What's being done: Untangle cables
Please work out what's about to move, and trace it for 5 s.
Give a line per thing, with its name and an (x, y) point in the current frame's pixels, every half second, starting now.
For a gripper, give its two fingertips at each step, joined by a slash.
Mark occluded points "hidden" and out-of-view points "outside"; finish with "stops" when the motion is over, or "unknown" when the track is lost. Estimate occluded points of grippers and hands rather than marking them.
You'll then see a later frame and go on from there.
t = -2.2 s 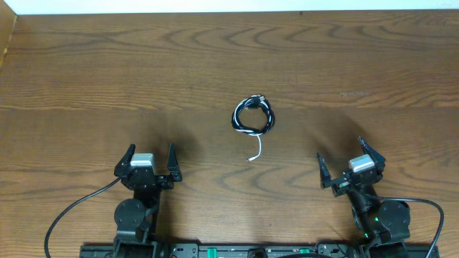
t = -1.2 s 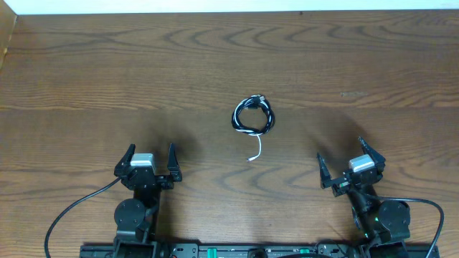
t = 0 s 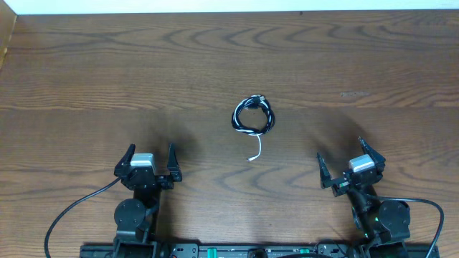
robot's left gripper: (136, 145)/(172, 145) (136, 145)/(172, 145) (136, 145)/(172, 145) (136, 145)/(172, 145) (142, 144)/(178, 146) (158, 105)/(193, 112) (206, 109)/(233, 114) (239, 127)/(252, 138) (239, 124)/(245, 132) (243, 126)/(247, 135) (250, 122)/(250, 123)
robot's right gripper: (318, 154)/(357, 140) (318, 154)/(357, 140) (318, 154)/(357, 140) (319, 154)/(357, 140) (318, 154)/(356, 139) (323, 154)/(362, 138) (300, 126)/(332, 113) (295, 125)/(324, 114) stops

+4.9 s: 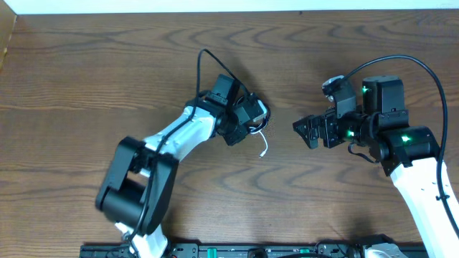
black cable: (251, 115) (255, 128) (255, 124) (248, 131) (241, 137) (233, 132) (229, 128) (227, 125) (225, 124) stops
white cable: (252, 120) (254, 127) (255, 123) (248, 129) (242, 135) (235, 128) (232, 122) (231, 120) stops
robot's left gripper: (247, 128)/(247, 130) (254, 107)/(255, 108) (256, 103)/(257, 103) (255, 103)/(256, 104) (255, 103)/(256, 104) (251, 94)/(252, 95) (230, 109)/(231, 109) (223, 112)/(230, 115) (216, 110)/(225, 116) (213, 107)/(223, 113) (204, 108)/(216, 114)
robot's right gripper: (294, 125)/(324, 114) (291, 104)/(315, 107) (271, 114)/(293, 121) (261, 108)/(279, 119) (255, 111)/(271, 122) (260, 129)/(277, 139) (279, 124)/(298, 132) (273, 130)/(293, 136) stops

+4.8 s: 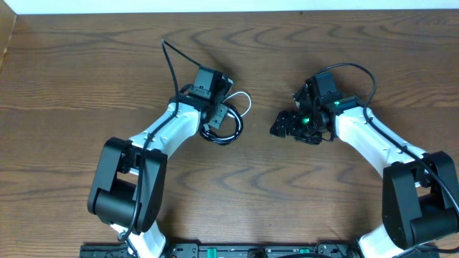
black cable: (222, 125) (224, 125) (227, 125) (247, 110) (253, 118) (280, 113) (263, 123) (246, 132) (246, 132) (243, 130) (258, 115)
white cable: (227, 120) (229, 121) (231, 120) (248, 102) (255, 111) (285, 114) (266, 121) (247, 128) (246, 127) (240, 125) (261, 111)
robot's left gripper: (207, 105)/(218, 111) (209, 113)/(219, 119) (216, 114)/(218, 115) (232, 103)/(233, 104) (246, 104)/(247, 105) (249, 104)/(250, 104) (240, 106)/(241, 107) (252, 122)/(253, 122) (248, 118)/(249, 118) (239, 113)/(240, 113) (214, 105)/(217, 105)
robot's right gripper: (272, 130)/(293, 136) (272, 131)/(294, 137) (267, 120)/(287, 123) (263, 95)/(282, 94) (272, 111)/(289, 115) (319, 119)/(339, 127) (334, 131)/(339, 133) (316, 125)/(328, 129) (268, 120)/(286, 115) (261, 131)/(261, 131) (283, 100)/(283, 100)

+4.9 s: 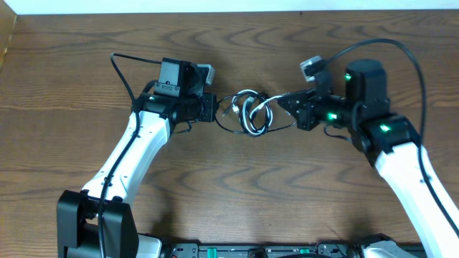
black cable: (252, 115) (279, 118) (290, 131) (285, 136) (282, 135) (284, 136) (286, 140) (277, 130) (265, 128) (262, 132) (261, 132)
white cable: (255, 111) (284, 113) (291, 121) (286, 125) (286, 123) (288, 123) (289, 130) (287, 123) (274, 122) (266, 125) (265, 125)
robot's left gripper: (217, 105)/(218, 105) (205, 109)/(228, 112) (230, 107)/(250, 108) (253, 122)/(271, 119) (256, 120)/(273, 117) (267, 126)/(279, 125) (267, 125)/(276, 124) (276, 111)/(277, 111) (280, 92)/(281, 92) (245, 109)/(257, 109) (233, 119)/(248, 122)
robot's right gripper: (278, 101)/(278, 101) (290, 100)/(290, 100) (292, 101)/(292, 101) (293, 102)/(293, 102) (294, 103)/(294, 103) (294, 103)/(294, 103) (295, 105)/(295, 105) (303, 112)/(303, 112) (292, 115)/(303, 117) (286, 112)/(305, 115) (287, 113)/(307, 116)

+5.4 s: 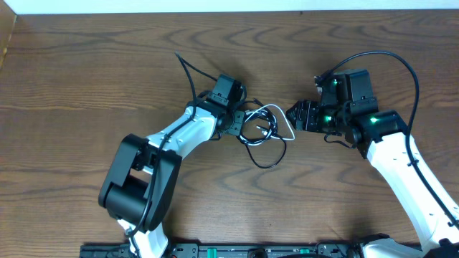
black cable: (260, 131) (253, 136) (255, 124) (255, 120) (264, 125) (278, 133) (290, 139) (290, 139) (292, 139) (298, 139) (299, 136)
white cable: (265, 125) (258, 131) (267, 126) (269, 122) (271, 121) (277, 125) (287, 133) (287, 133) (287, 133) (291, 132) (295, 125)
robot's left gripper: (226, 119)/(241, 124) (235, 122)/(236, 122) (246, 105)/(248, 105) (255, 106)/(256, 106) (261, 96)/(262, 96) (223, 76)/(224, 75) (200, 79)/(201, 79) (232, 101)/(233, 101) (219, 97)/(220, 97) stops
robot's right gripper: (287, 114)/(308, 117) (288, 113)/(308, 117) (273, 112)/(289, 112) (263, 112)/(271, 112) (258, 123)/(264, 126) (289, 134)/(297, 138) (292, 132)/(302, 135) (282, 128)/(291, 130) (274, 154)/(282, 149) (286, 157)/(292, 153) (286, 154)/(286, 154)

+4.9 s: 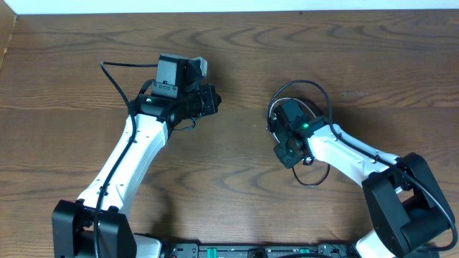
black cable: (303, 140) (283, 118) (266, 106) (264, 105) (266, 104) (264, 102) (254, 110) (242, 120) (255, 115) (268, 110) (290, 127)
white cable: (296, 129) (290, 110) (273, 100) (270, 99) (272, 98) (271, 101) (258, 109) (242, 118) (251, 120) (261, 122) (285, 131)
robot's left gripper: (219, 98)/(220, 98) (228, 101)/(229, 101) (255, 103)/(265, 105) (256, 97)/(267, 100) (275, 99)/(276, 99) (254, 96)/(256, 97) (236, 113)/(237, 113) (225, 115)/(227, 115) (235, 122)/(237, 122) (243, 112)/(245, 113) (235, 104)/(236, 104)
robot's right gripper: (288, 154)/(288, 154) (272, 115)/(272, 115) (272, 104)/(272, 104) (273, 106)/(273, 106) (273, 105)/(273, 105) (307, 120)/(307, 120) (280, 117)/(290, 117) (254, 121)/(266, 120) (265, 115)/(276, 117) (308, 120)/(314, 122) (340, 130)/(347, 133)

